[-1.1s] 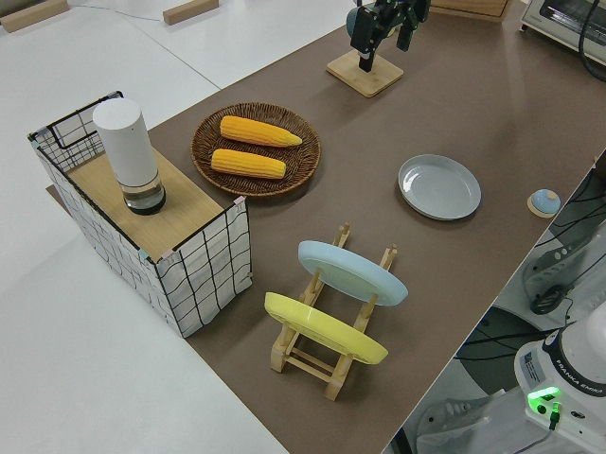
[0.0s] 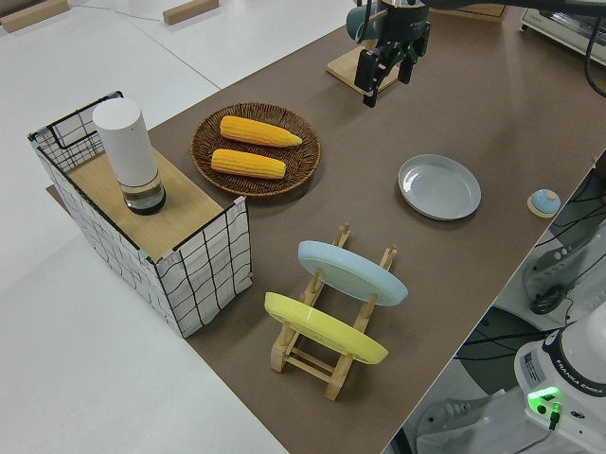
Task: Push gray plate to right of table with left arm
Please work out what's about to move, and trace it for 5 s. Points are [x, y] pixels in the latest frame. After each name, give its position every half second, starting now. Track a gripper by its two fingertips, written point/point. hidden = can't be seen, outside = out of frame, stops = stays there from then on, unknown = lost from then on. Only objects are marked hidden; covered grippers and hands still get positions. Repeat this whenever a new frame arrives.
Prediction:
gray plate: [439, 187] [439, 187] [439, 187] [439, 187] [439, 187] [443, 180] [450, 164] [461, 146] [482, 123] [503, 100] [506, 97]
robot gripper: [369, 106]/[403, 82] [384, 152]/[413, 130] [394, 187]/[421, 165] [400, 205]/[425, 183] [405, 214]/[423, 198] [413, 205]/[423, 196] [427, 187]/[434, 179] [444, 167]/[449, 161] [468, 144]/[473, 138] [492, 122]/[497, 116] [485, 113]/[494, 102]

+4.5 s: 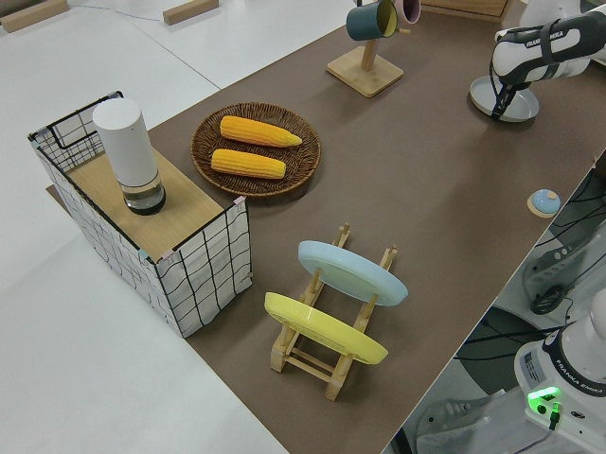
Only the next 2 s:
robot gripper: [493, 120]/[498, 114] [484, 113]/[493, 101] [475, 106]/[489, 87] [458, 98]/[477, 76] [434, 92]/[457, 72]

